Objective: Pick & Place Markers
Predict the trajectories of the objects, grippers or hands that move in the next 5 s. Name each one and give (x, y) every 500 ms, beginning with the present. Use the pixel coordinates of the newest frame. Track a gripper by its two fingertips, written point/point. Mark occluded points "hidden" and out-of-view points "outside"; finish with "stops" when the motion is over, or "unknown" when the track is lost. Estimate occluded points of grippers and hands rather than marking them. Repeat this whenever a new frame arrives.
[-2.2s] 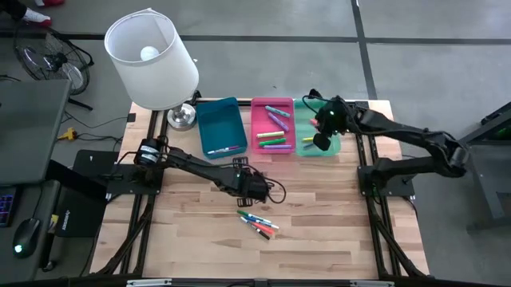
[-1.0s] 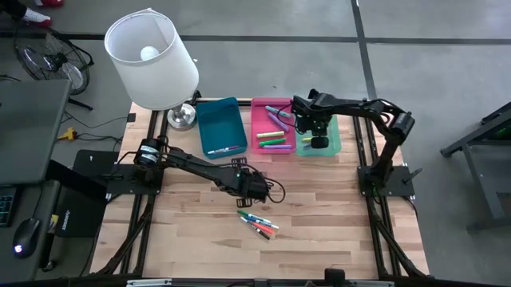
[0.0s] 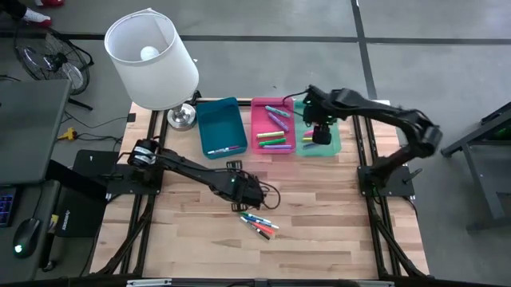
green-capped white marker: (254, 217) (254, 217) (254, 217) (254, 217) (255, 218) (259, 212) (264, 200) (270, 188) (274, 179) (277, 173) (279, 169)
robot's left gripper: (242, 178)/(243, 185) (244, 201)/(242, 209) (244, 208)/(242, 215) (244, 208)/(242, 215) (244, 212)/(243, 215) (248, 209)/(248, 209) (256, 200)/(256, 200) (257, 197)/(257, 198) (266, 173)/(263, 183) (272, 159)/(270, 169) (280, 164)/(276, 174)
robot's right gripper: (318, 129)/(319, 119) (323, 155)/(324, 144) (323, 175)/(323, 163) (314, 186)/(313, 174) (314, 195)/(313, 183) (317, 201)/(316, 189) (307, 205)/(308, 193) (301, 210)/(301, 198) stops

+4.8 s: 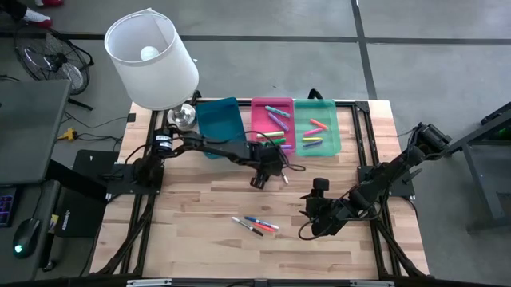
robot's left gripper: (275, 164)/(271, 174) (278, 161)/(277, 172) (256, 164)/(255, 175) (243, 169)/(244, 181) (233, 174)/(235, 186) (233, 176)/(235, 188) (231, 178)/(234, 189) (231, 180)/(234, 191) (233, 182)/(236, 193) (244, 181)/(247, 192) (268, 164)/(272, 176)
robot's right gripper: (300, 211)/(301, 199) (293, 194)/(297, 185) (285, 180)/(291, 172) (279, 171)/(285, 163) (281, 174)/(287, 166) (281, 176)/(288, 169) (281, 177)/(286, 173) (284, 180)/(285, 179) (289, 180)/(290, 179) (287, 172)/(288, 171) (290, 171)/(291, 170)

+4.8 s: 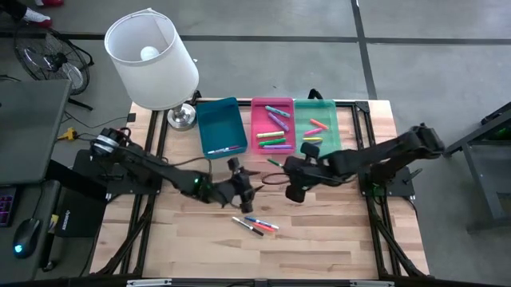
robot's left gripper: (260, 173)/(263, 185) (276, 160)/(278, 173) (279, 165)/(280, 178) (279, 164)/(280, 177) (280, 165)/(280, 170) (280, 168)/(280, 170) (280, 169)/(280, 171) (277, 166)/(277, 168) (255, 146)/(256, 148) (234, 133)/(234, 135) (225, 130)/(225, 132)
robot's right gripper: (287, 170)/(287, 169) (292, 173)/(292, 172) (280, 172)/(280, 171) (277, 171)/(278, 170) (276, 171)/(276, 170) (276, 171)/(276, 170) (276, 173)/(276, 170) (287, 168)/(291, 157) (301, 168)/(306, 158) stops

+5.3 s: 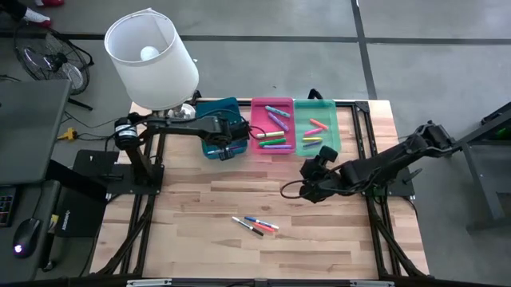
blue-capped white marker: (262, 222) (262, 222) (262, 222) (262, 222) (262, 222) (262, 222) (262, 222) (262, 222) (263, 219) (263, 211) (265, 202)
robot's left gripper: (224, 134)/(224, 135) (223, 133)/(224, 138) (219, 134)/(221, 139) (218, 152)/(220, 158) (220, 181)/(221, 187) (228, 198)/(229, 204) stops
robot's right gripper: (301, 170)/(306, 160) (302, 168)/(308, 159) (300, 174)/(305, 164) (294, 196)/(297, 186) (278, 214)/(278, 203) (277, 227)/(276, 216) (276, 231)/(276, 220) (276, 230)/(276, 220) (273, 219)/(273, 209) (270, 213)/(270, 203) (272, 204)/(273, 195)

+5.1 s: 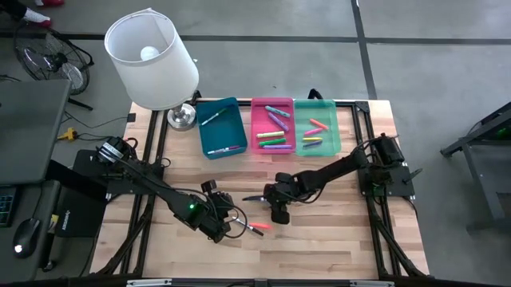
blue-capped white marker: (266, 200) (267, 197) (268, 196) (269, 196) (269, 195) hidden hidden hidden (267, 199) (272, 192) (278, 183)
robot's left gripper: (229, 198)/(231, 204) (230, 198)/(231, 203) (230, 191)/(232, 197) (226, 180)/(229, 185) stops
robot's right gripper: (272, 205)/(274, 195) (274, 203)/(275, 194) (271, 200)/(272, 190) (267, 195)/(269, 186) (271, 200)/(273, 192) (279, 207)/(280, 200) (284, 209)/(285, 202) (283, 205)/(284, 201) (284, 204)/(284, 203) (284, 201)/(284, 201) (291, 192)/(291, 191)

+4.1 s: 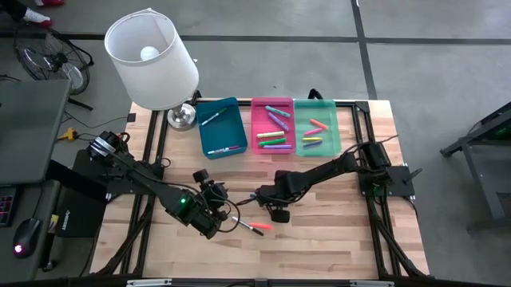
blue-capped white marker: (267, 199) (273, 190) (279, 181) (286, 171) (293, 168) (297, 165) (286, 166) (282, 166) (272, 168) stops
robot's left gripper: (225, 183)/(228, 189) (225, 184)/(228, 189) (230, 181)/(233, 187) (244, 170)/(247, 176) (274, 168)/(275, 175) (282, 165)/(282, 172) (282, 163)/(283, 170) (282, 162)/(282, 169) (282, 162)/(282, 169) (281, 167)/(281, 169) (281, 167)/(281, 169)
robot's right gripper: (284, 204)/(284, 203) (284, 201)/(284, 200) (292, 187)/(292, 187) (296, 174)/(297, 174) (308, 173)/(309, 172) (298, 169)/(298, 168) (285, 171)/(286, 170) (284, 168)/(284, 168) (274, 172)/(274, 171) stops

